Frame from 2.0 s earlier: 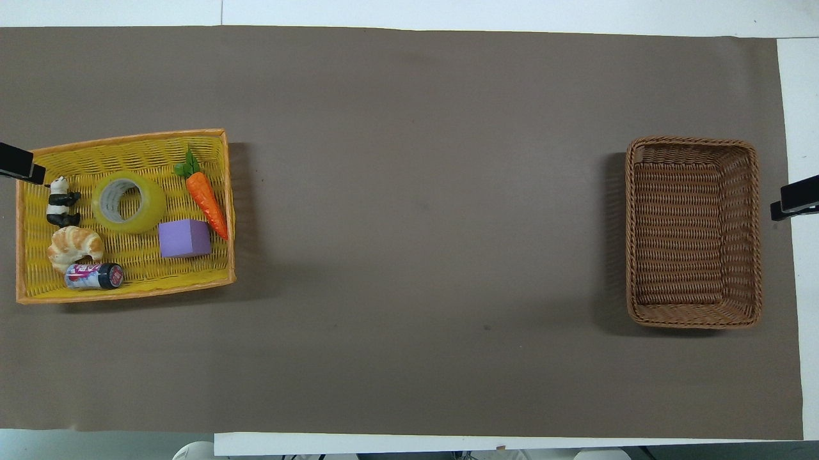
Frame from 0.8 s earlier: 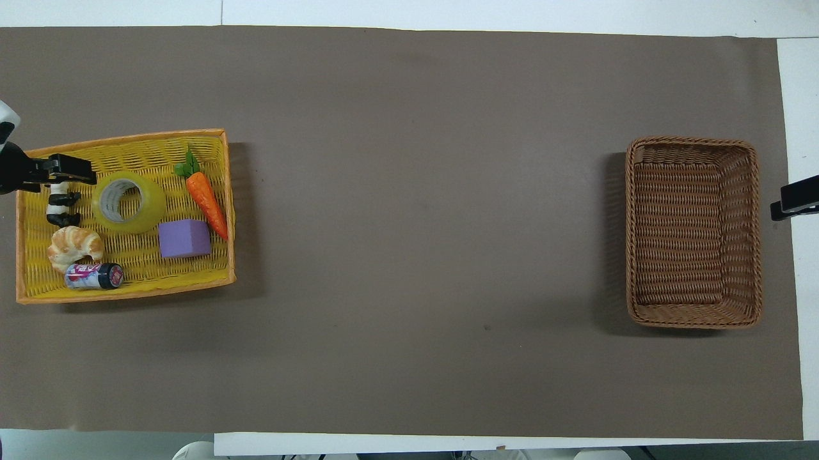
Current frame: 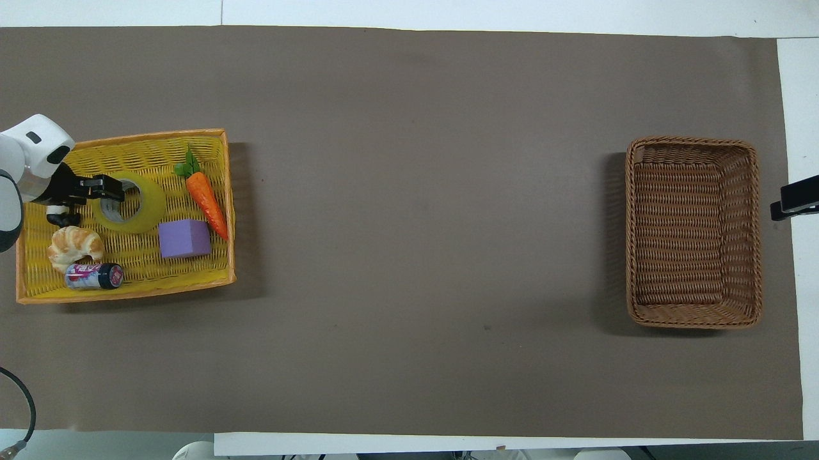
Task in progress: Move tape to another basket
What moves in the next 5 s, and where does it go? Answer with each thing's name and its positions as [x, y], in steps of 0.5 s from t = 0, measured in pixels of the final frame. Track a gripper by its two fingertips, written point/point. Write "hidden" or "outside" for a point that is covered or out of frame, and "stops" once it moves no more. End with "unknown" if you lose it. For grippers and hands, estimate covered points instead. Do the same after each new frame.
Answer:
yellow tape roll: [129, 202] [130, 201] [115, 162] [260, 140] [405, 179] [390, 170] [402, 178] stops
robot's left gripper: [120, 194]/[84, 197] [128, 202]/[110, 203] [97, 170]/[85, 172] [269, 154]/[257, 160] [384, 187]/[372, 193] [374, 181]/[363, 186] [384, 188]/[373, 193] stops
robot's right gripper: outside/[777, 212] outside/[777, 212] outside/[777, 212] outside/[777, 212] outside/[790, 218] [749, 195]/[715, 184] [581, 146]/[564, 131] [495, 145]/[479, 131] [455, 161]/[437, 143] [443, 169]/[422, 152] [435, 176]/[415, 160]

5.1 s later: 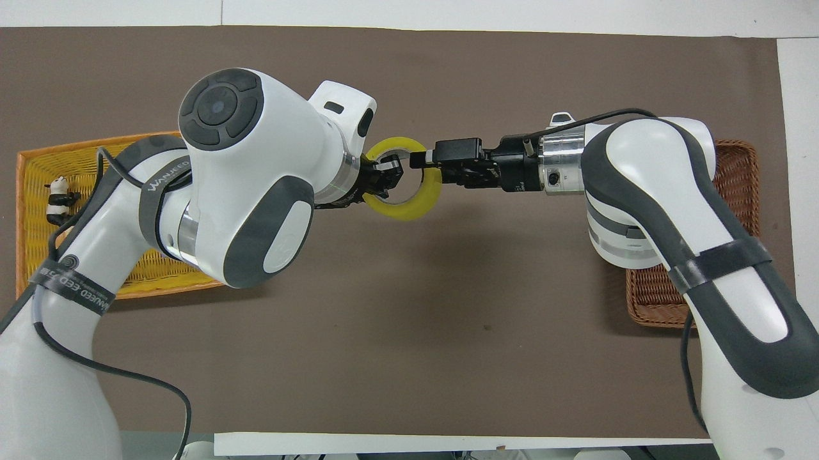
yellow tape roll: [401, 178] [401, 179] [402, 178] [407, 180] [414, 181] [562, 184] [696, 215] [693, 232] [681, 240] stops
robot's left gripper: [383, 189]/[371, 194] [384, 191]/[372, 196] [385, 188]/[372, 194] [322, 142]/[266, 173] [133, 121]/[76, 146] [7, 137]/outside [11, 142]/outside outside [3, 164]/outside [11, 164]/outside [12, 169]/outside
robot's right gripper: [433, 176]/[414, 161] [425, 174]/[413, 165] [426, 173]/[414, 164] [432, 175]/[420, 165] [438, 175]/[426, 166] [590, 168]/[585, 158] [728, 216]/[727, 211] [702, 224]/[700, 220] [693, 234]/[689, 231] [693, 235]/[688, 233] [705, 231]/[693, 231]

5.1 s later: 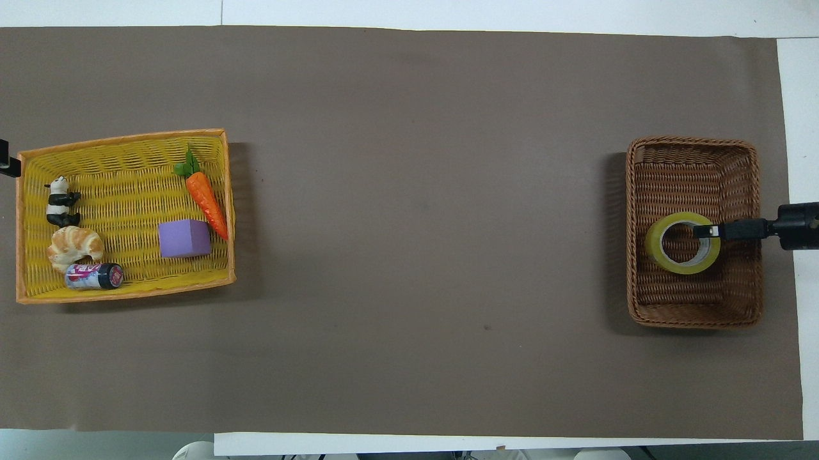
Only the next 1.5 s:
robot's right gripper: [710, 229]/[697, 231] [756, 198]/[728, 214] [807, 206]/[757, 216] outside/[796, 206]

